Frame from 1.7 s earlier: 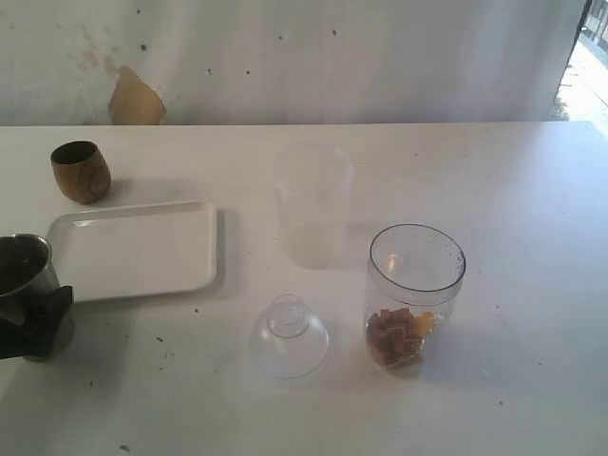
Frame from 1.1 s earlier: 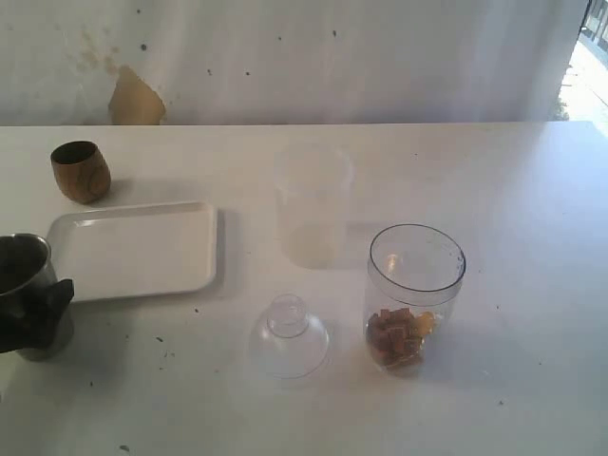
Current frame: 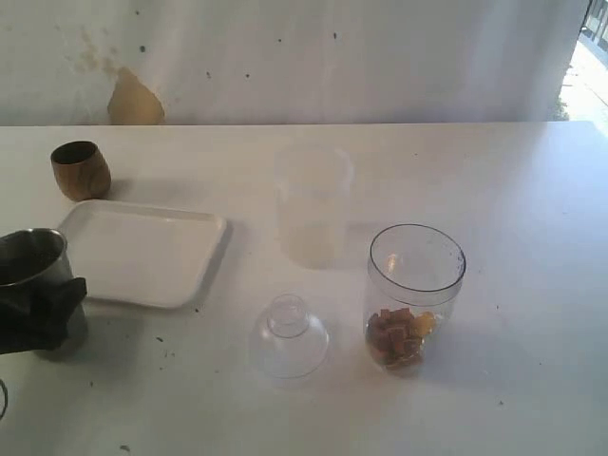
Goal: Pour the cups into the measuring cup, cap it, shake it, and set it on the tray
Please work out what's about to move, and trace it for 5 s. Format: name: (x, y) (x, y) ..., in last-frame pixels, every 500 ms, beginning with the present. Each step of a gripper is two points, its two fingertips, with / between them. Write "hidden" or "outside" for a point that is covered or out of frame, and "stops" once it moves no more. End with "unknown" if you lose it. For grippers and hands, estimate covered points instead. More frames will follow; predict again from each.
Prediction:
stainless steel cup: (40, 292) (69, 235) (109, 179) (219, 143) (315, 144) (371, 137) (389, 135) (392, 135) (390, 138) (379, 134) (378, 138)
robot's left gripper: (25, 270)/(82, 281) (39, 247)/(94, 262) (107, 157)/(157, 177) (223, 116)/(274, 145) (326, 121)/(378, 153) (368, 112)/(418, 150) (388, 110)/(428, 165) (392, 112)/(427, 172) (388, 114)/(417, 179) (378, 108)/(405, 174) (382, 112)/(402, 181)

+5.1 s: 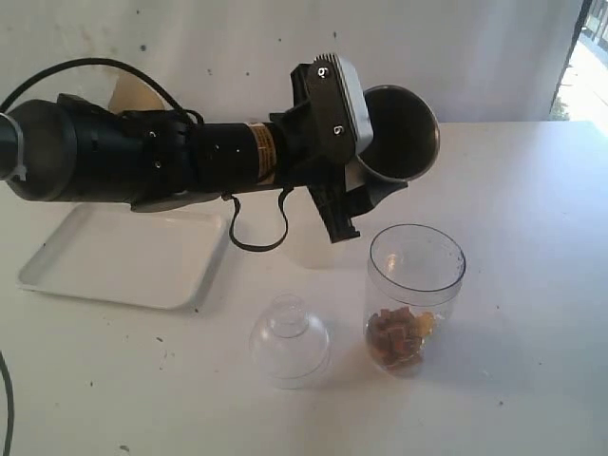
stainless steel cup: (379, 140) (382, 145) (387, 153) (387, 158) (387, 159) (387, 161) (384, 159) (401, 111) (326, 69) (231, 58) (122, 67)
robot's left gripper: (383, 112)/(401, 182) (390, 117)/(401, 190) (399, 123)/(400, 198) (403, 122)/(396, 197) (408, 122)/(392, 194) (408, 123)/(388, 193) (405, 120)/(386, 190) (410, 78)/(424, 157) (339, 31)/(397, 64) (203, 17)/(265, 37) (57, 59)/(120, 67)

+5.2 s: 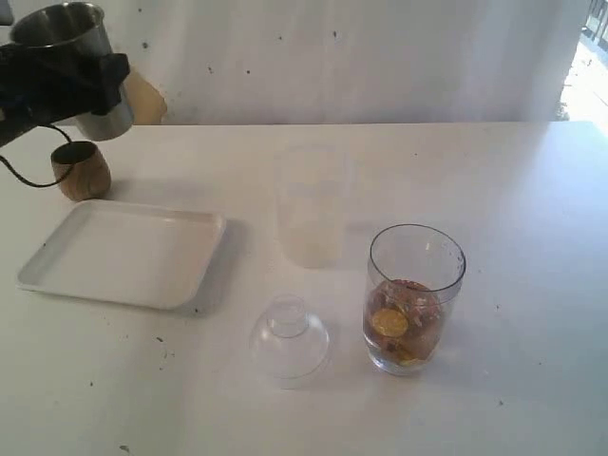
stainless steel cup: (79, 71) (180, 113) (201, 149) (204, 158) stops
robot's left gripper: (68, 56)/(127, 61) (168, 97)/(210, 109) (195, 135)/(231, 155) (188, 134)/(236, 158) (195, 138)/(241, 159) (191, 148)/(237, 167) (173, 140)/(224, 160) (150, 148)/(172, 157) (109, 91)/(109, 91) outside outside

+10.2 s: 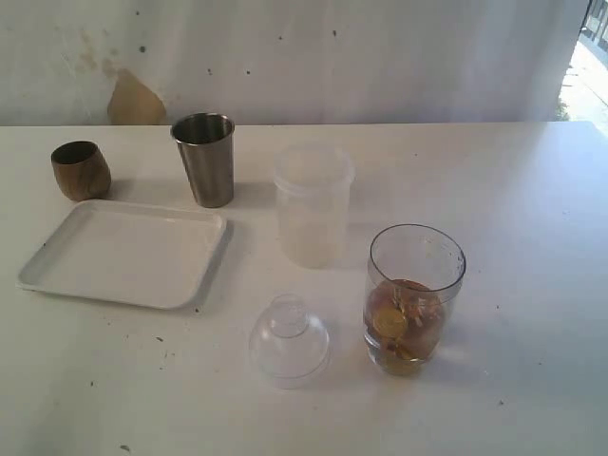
clear domed lid: (289, 340) (289, 340) (289, 340) (289, 340) (289, 340) (289, 340) (289, 340) (289, 340) (286, 342) (300, 288) (319, 218)
robot's right gripper: outside outside outside (375, 74)/(418, 71) (245, 218)/(291, 192) (247, 294)/(294, 263) (256, 304)/(299, 273) (265, 323)/(310, 294) (264, 335)/(300, 314) (267, 328)/(303, 306) (278, 236)/(320, 212)

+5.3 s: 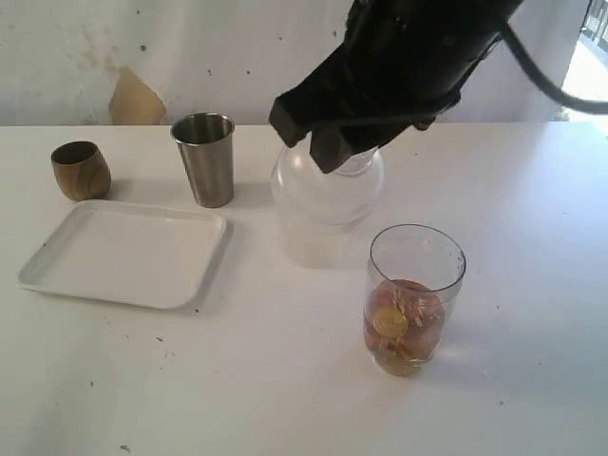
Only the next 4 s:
clear domed lid: (330, 177) (425, 231) (442, 250) (434, 256) (423, 243) (425, 243) (428, 243) (422, 239) (418, 235)
robot's right gripper: (318, 162)/(366, 139) (419, 213)/(469, 186) (431, 235)/(479, 215) (424, 242)/(471, 221) (411, 225)/(457, 206) (410, 219)/(453, 201) (412, 217)/(455, 199) (409, 211)/(453, 193) (404, 217)/(447, 199)

